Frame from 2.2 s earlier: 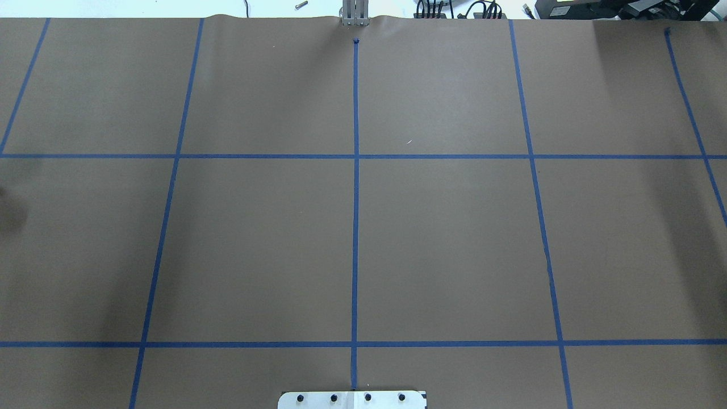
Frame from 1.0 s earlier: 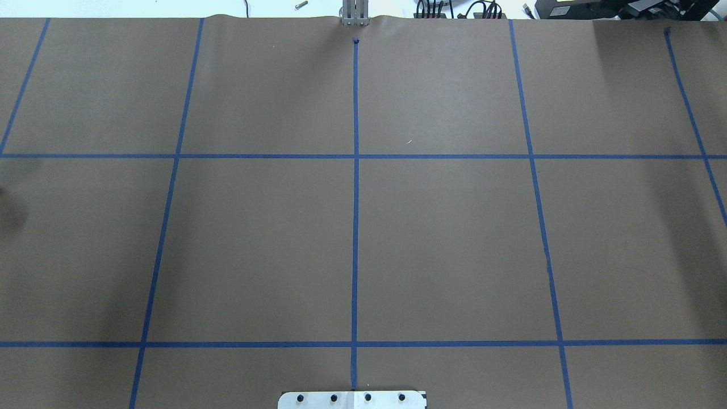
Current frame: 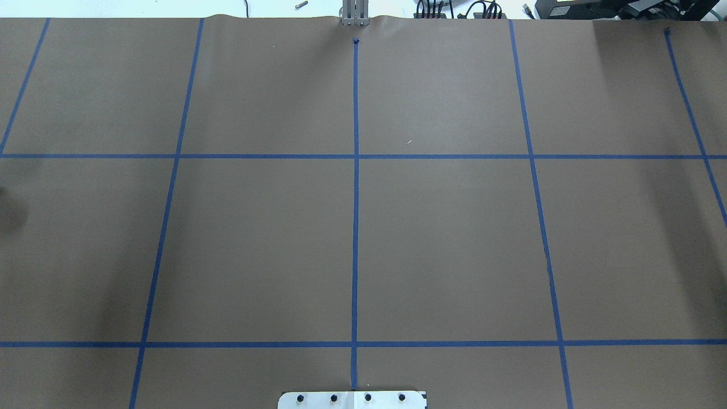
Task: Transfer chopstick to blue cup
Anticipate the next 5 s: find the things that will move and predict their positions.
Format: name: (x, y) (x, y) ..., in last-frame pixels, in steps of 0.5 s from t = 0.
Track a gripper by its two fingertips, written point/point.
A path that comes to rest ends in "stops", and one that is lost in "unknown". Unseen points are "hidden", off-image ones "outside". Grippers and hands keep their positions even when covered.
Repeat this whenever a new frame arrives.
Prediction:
blue cup: hidden hidden hidden hidden hidden hidden hidden (33, 82) (114, 95) (260, 120) (351, 146)
robot's left gripper: outside outside outside outside outside outside outside outside (99, 90)/(101, 90) (255, 131)/(257, 130) (334, 156)/(336, 155)

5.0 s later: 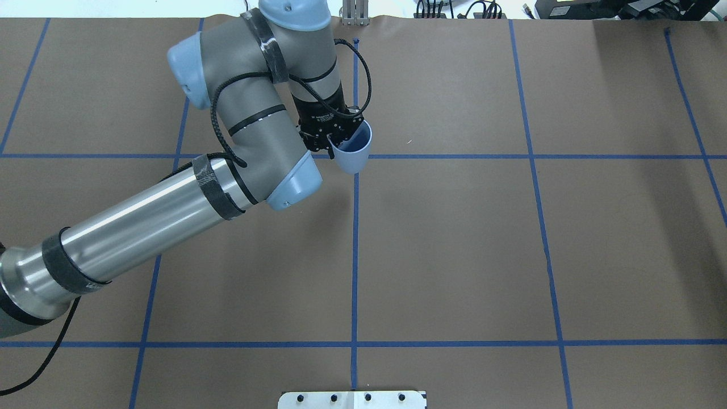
blue cup: (351, 145) (351, 151) (352, 157) (352, 162) stops
robot's left gripper: (333, 155)/(335, 154) (339, 169)/(341, 168) (338, 168)/(340, 168) (308, 144)/(346, 132) (225, 99)/(274, 91) (211, 92)/(261, 85) (208, 94)/(259, 87) (208, 94)/(258, 87) (207, 94)/(258, 87) (203, 97)/(254, 90) (202, 98)/(252, 91)

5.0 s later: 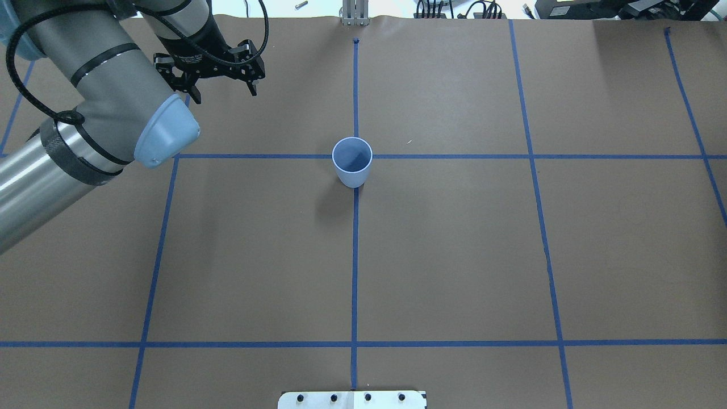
pink chopstick: hidden hidden hidden hidden hidden hidden hidden (603, 37) (467, 63) (389, 88) (351, 93)
robot's left gripper: (202, 98)/(252, 91) (201, 98)/(252, 91) (198, 99)/(249, 92) (198, 99)/(248, 91) (198, 99)/(248, 92) (198, 99)/(248, 92) (183, 86)/(234, 78) (149, 79)/(201, 72) (105, 71)/(157, 69) (65, 69)/(118, 70) (50, 70)/(102, 72)
robot's right gripper: outside outside outside outside outside outside outside outside (466, 13)/(471, 14) (384, 53)/(389, 53) (351, 63)/(356, 64)

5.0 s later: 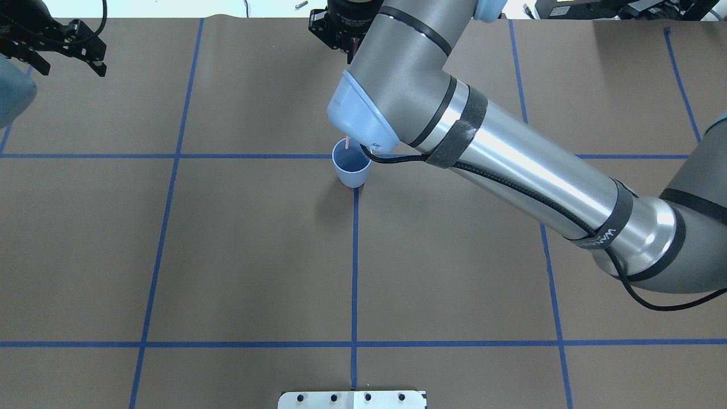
pink chopstick: (351, 93) hidden hidden (356, 142) stops
robot's left gripper: (50, 70)/(102, 72) (49, 71)/(101, 72) (48, 72)/(100, 73) (48, 72)/(100, 74) (40, 67)/(92, 68) outside/(41, 59) outside outside outside outside outside
robot's right gripper: (351, 62)/(356, 63) (350, 87)/(355, 87) (355, 112)/(360, 112) (346, 116)/(366, 117) (357, 73)/(408, 79) (547, 39)/(599, 46) outside outside outside outside outside

